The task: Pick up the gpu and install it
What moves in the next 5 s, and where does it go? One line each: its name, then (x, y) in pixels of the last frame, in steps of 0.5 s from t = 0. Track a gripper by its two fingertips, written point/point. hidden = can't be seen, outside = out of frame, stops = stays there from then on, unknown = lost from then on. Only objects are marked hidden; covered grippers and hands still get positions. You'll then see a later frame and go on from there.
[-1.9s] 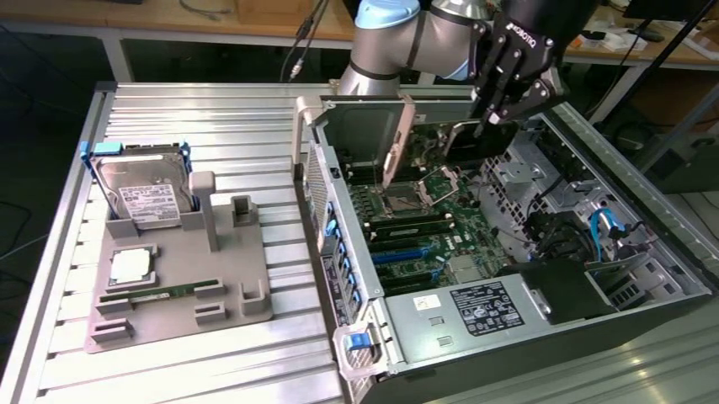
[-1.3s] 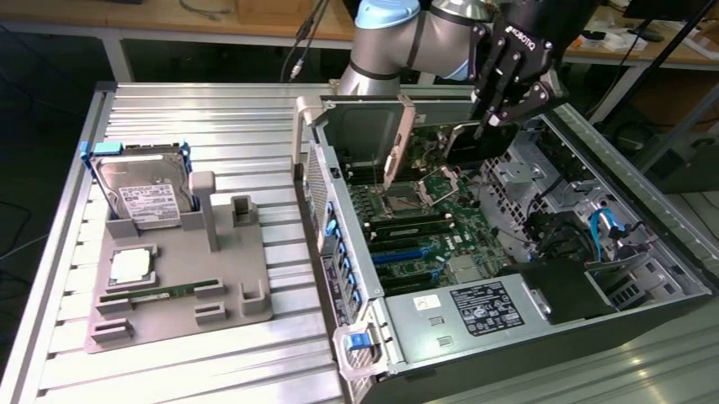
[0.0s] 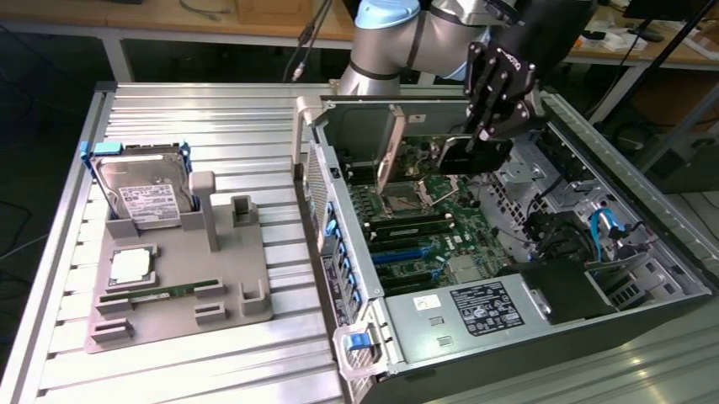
graphics card with black heatsink: (444, 157) (441, 163) (440, 169) (440, 175) (438, 182) (437, 187) (435, 193) (433, 198) (431, 202) (429, 206) (427, 209)
gripper: (469, 136)/(475, 147) (467, 142)/(472, 152) (466, 149)/(471, 159) (465, 156)/(471, 166) (465, 162)/(470, 172) (463, 169)/(469, 179) (461, 174)/(466, 184) (458, 179)/(463, 189) (455, 184)/(460, 194) (452, 188)/(457, 198) (450, 191)/(455, 202)

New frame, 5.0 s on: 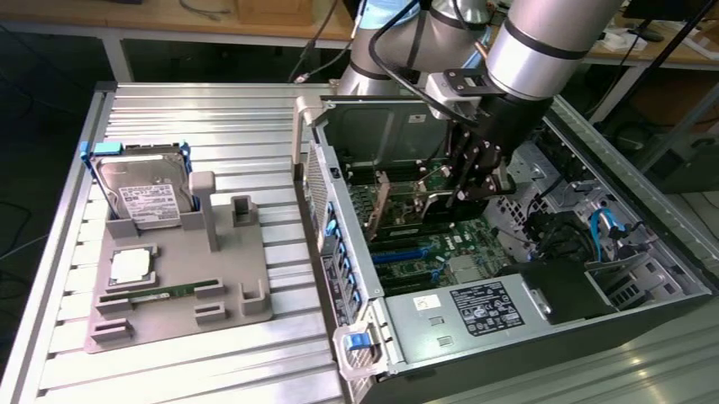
graphics card with black heatsink: (427, 209) (422, 213) (419, 217) (418, 221) (417, 224) (415, 227) (410, 230) (408, 231) (405, 233) stops
gripper: (450, 191)/(455, 202) (445, 196)/(450, 206) (441, 199)/(446, 209) (441, 203)/(445, 214) (442, 206)/(446, 216) (437, 210)/(442, 220) (433, 213)/(437, 224) (429, 215)/(433, 226) (426, 217)/(431, 228) (423, 219)/(427, 230) (419, 221)/(423, 231)

